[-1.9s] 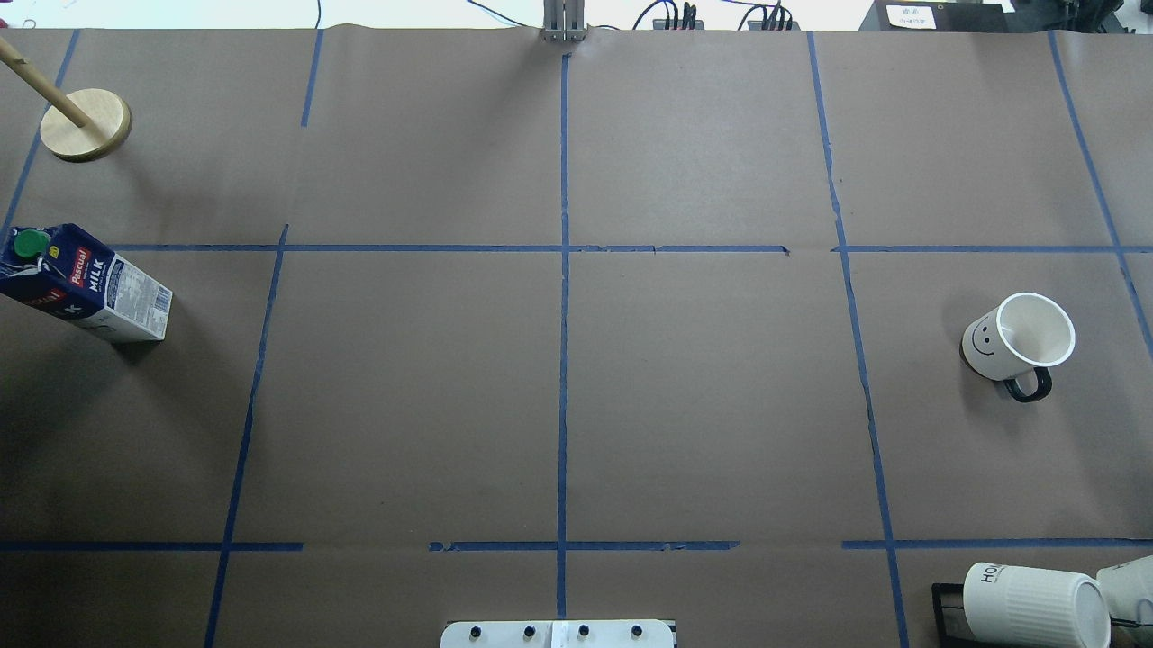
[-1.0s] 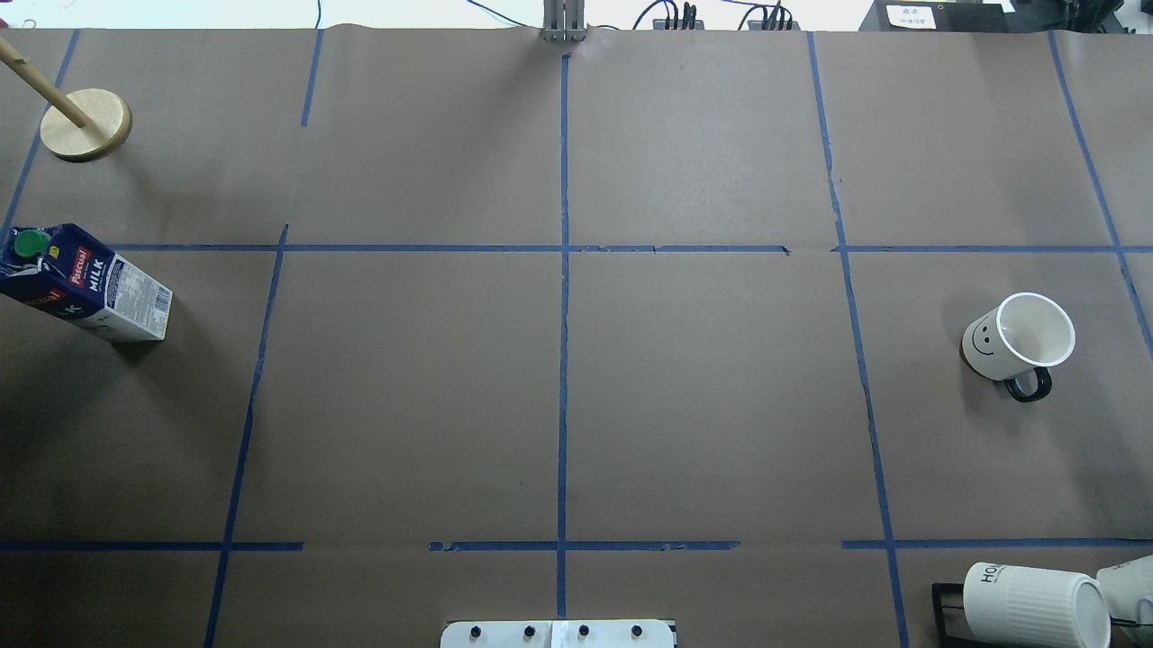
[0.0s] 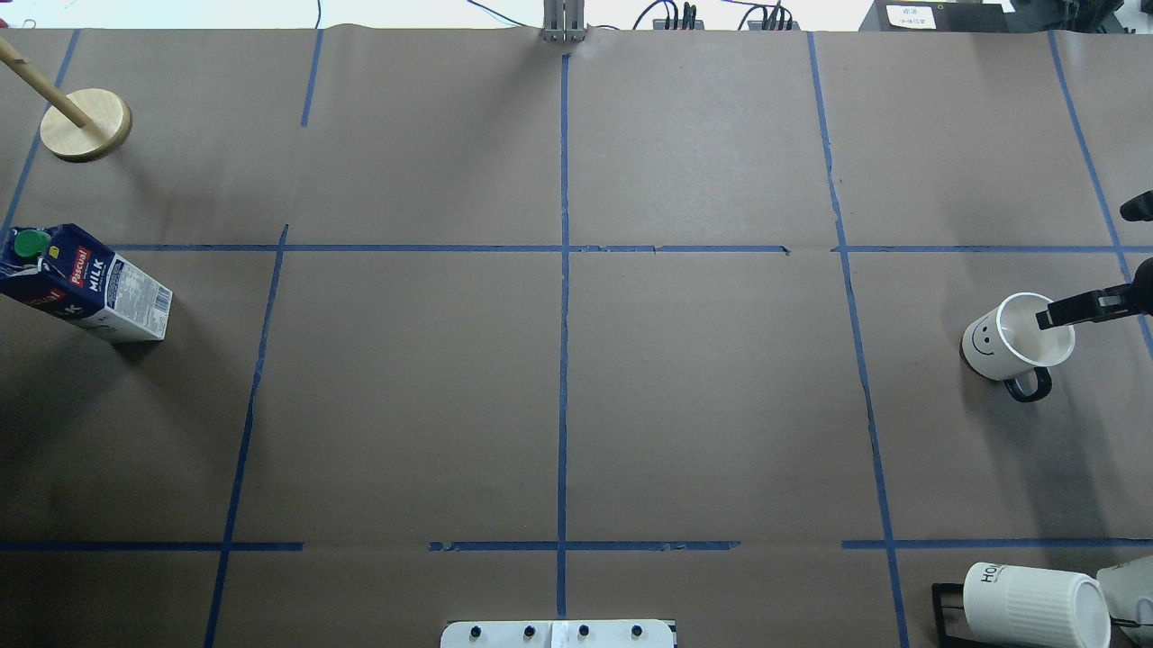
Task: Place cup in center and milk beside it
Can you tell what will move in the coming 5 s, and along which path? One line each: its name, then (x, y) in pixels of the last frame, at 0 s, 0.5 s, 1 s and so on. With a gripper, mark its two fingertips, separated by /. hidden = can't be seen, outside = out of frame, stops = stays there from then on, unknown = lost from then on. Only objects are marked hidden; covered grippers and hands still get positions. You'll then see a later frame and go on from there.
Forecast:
white smiley mug with black handle: (1018, 342) (1018, 342) (1003, 334) (931, 299) (746, 282) (646, 280) (611, 281) (600, 284) stops
robot's right gripper: (1041, 322)/(1102, 313) (1025, 338)/(1079, 329) (1035, 335)/(1042, 333) (976, 291)/(980, 291) (777, 281)/(781, 281) (675, 283)/(679, 283) (638, 284)/(642, 284) (627, 287)/(639, 289) (634, 233)/(700, 244) (820, 149)/(899, 144) (1063, 161)/(1137, 142)

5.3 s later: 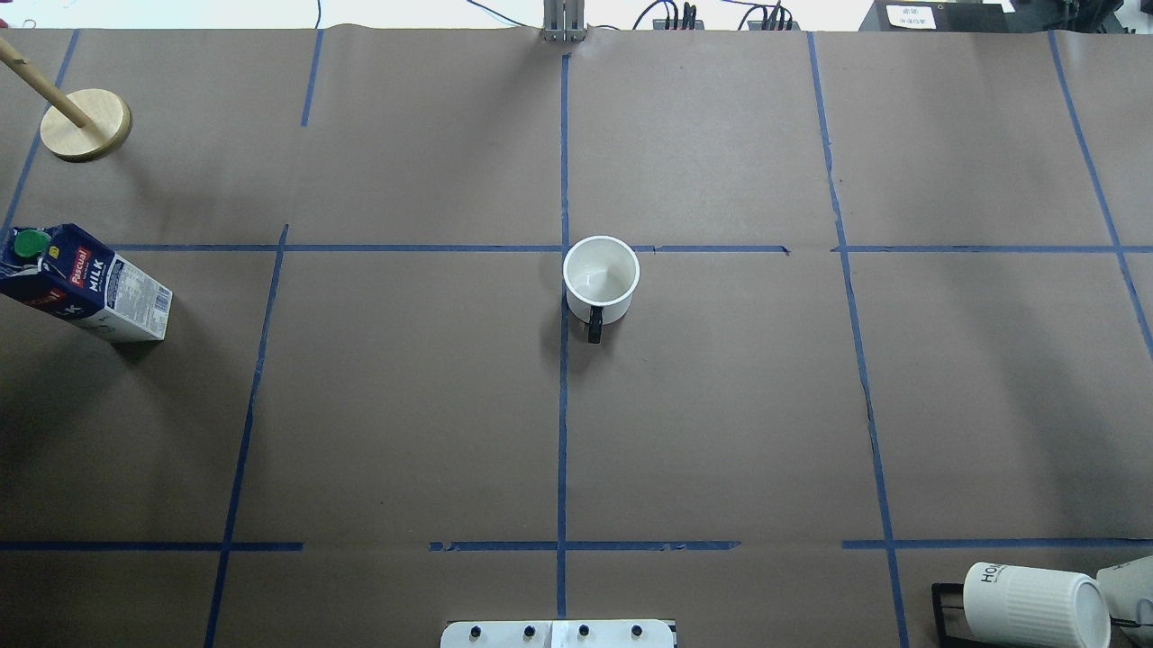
blue and white milk carton: (86, 284) (86, 284) (86, 284) (89, 284) (92, 283) (108, 269) (198, 219) (394, 231) (494, 262) (513, 265) (515, 265)
robot's left gripper: outside outside/(2, 200) outside/(52, 227) outside/(71, 253) (10, 266)/(87, 268) (60, 252)/(94, 254) (158, 184)/(194, 187) (374, 196)/(409, 197) (471, 234)/(504, 237) (495, 241)/(527, 243) (466, 220)/(539, 225)

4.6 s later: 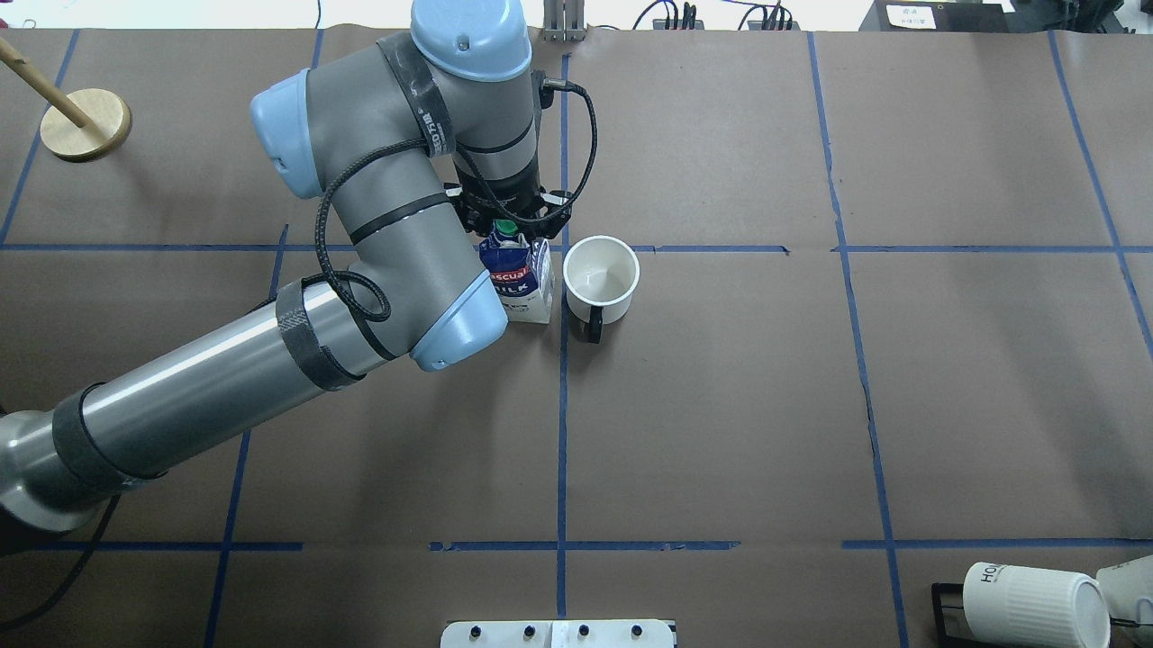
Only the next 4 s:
robot's left gripper: (495, 241)/(528, 243) (456, 208)/(533, 212) (310, 136)/(389, 149) (17, 95)/(88, 119) outside outside outside stops

